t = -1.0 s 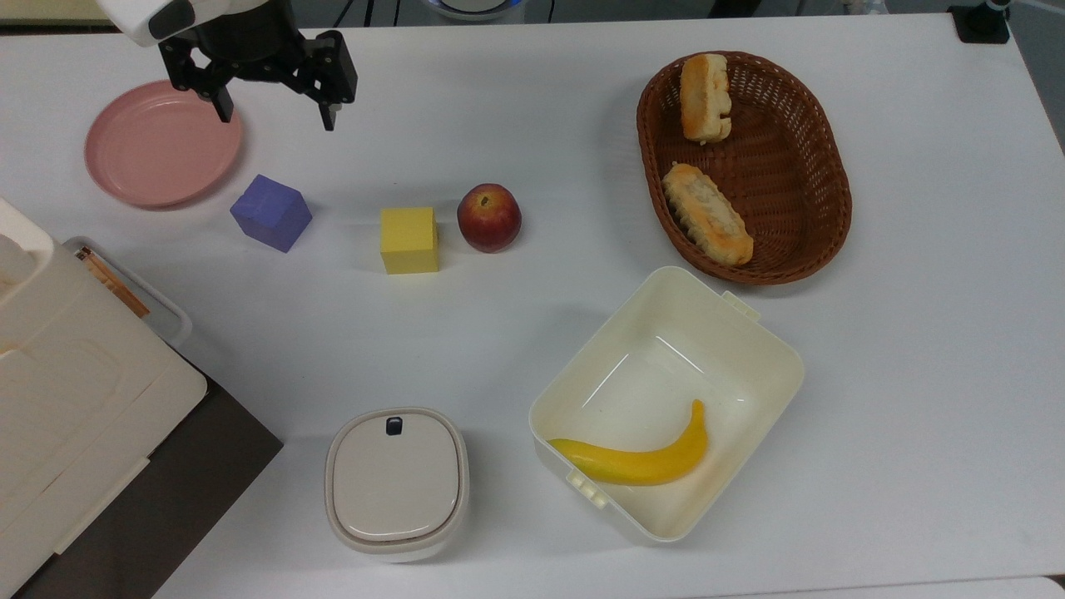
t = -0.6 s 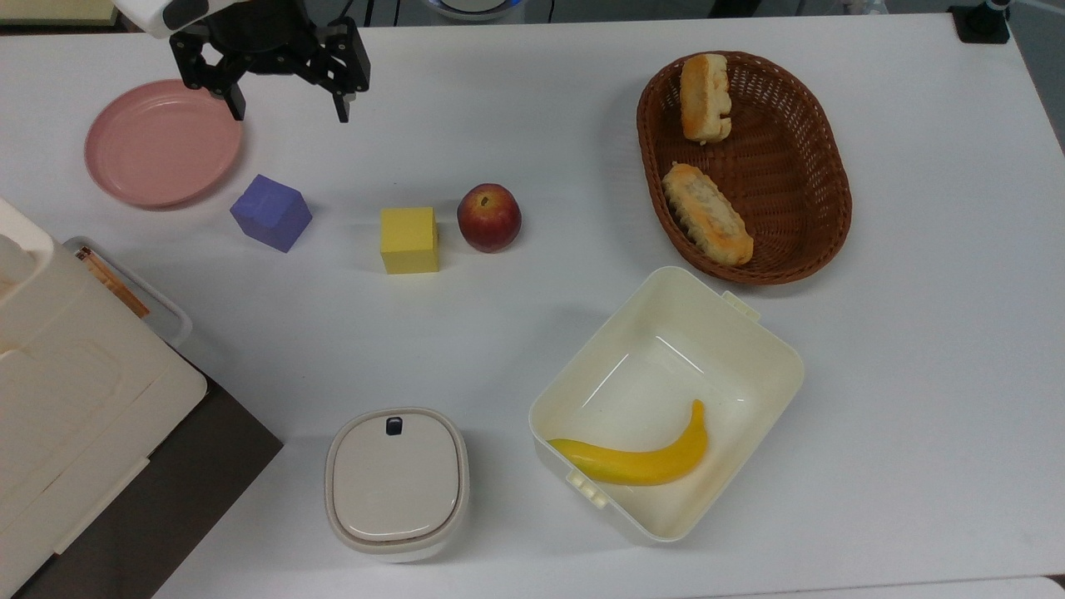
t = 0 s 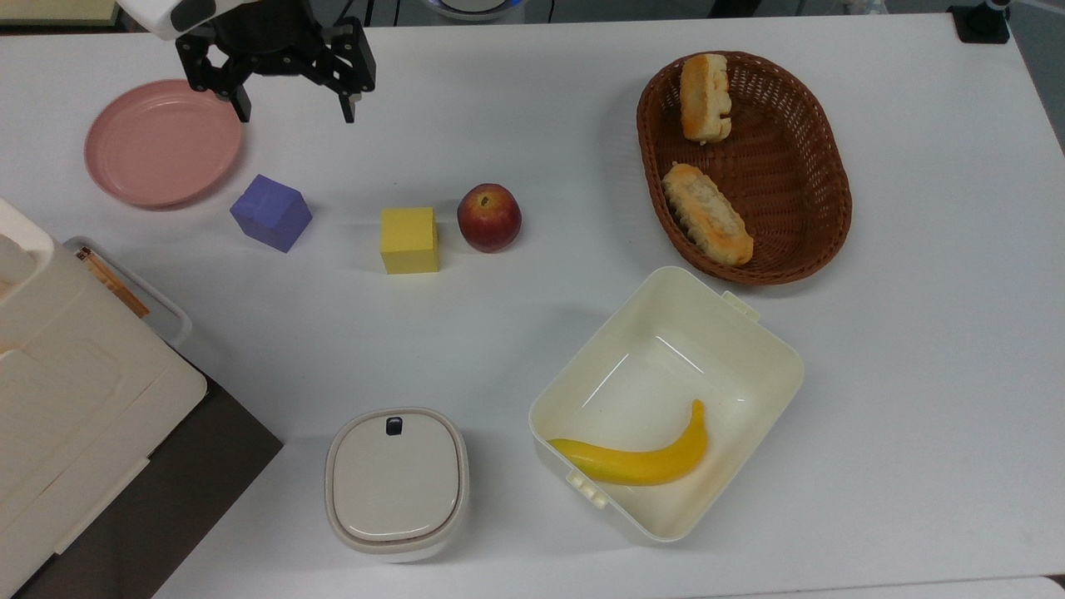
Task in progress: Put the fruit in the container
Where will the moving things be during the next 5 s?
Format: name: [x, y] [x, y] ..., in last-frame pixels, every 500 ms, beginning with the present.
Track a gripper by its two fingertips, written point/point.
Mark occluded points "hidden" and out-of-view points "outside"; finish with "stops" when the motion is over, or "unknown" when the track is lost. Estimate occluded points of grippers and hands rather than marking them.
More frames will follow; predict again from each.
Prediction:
red apple: [489, 216] [489, 216] [489, 216] [489, 216] [489, 216] hidden [491, 226] [528, 249] [622, 323] [687, 393] [701, 401]
gripper: [255, 114]/[349, 115] [316, 124]/[407, 118] [385, 147]/[467, 135] [433, 177]/[507, 160] [454, 203]/[522, 184] [456, 208]/[510, 193] [458, 211]/[510, 199] [479, 212]/[540, 206] [584, 279]/[658, 285] [548, 256]/[640, 267] [433, 152]/[525, 155]

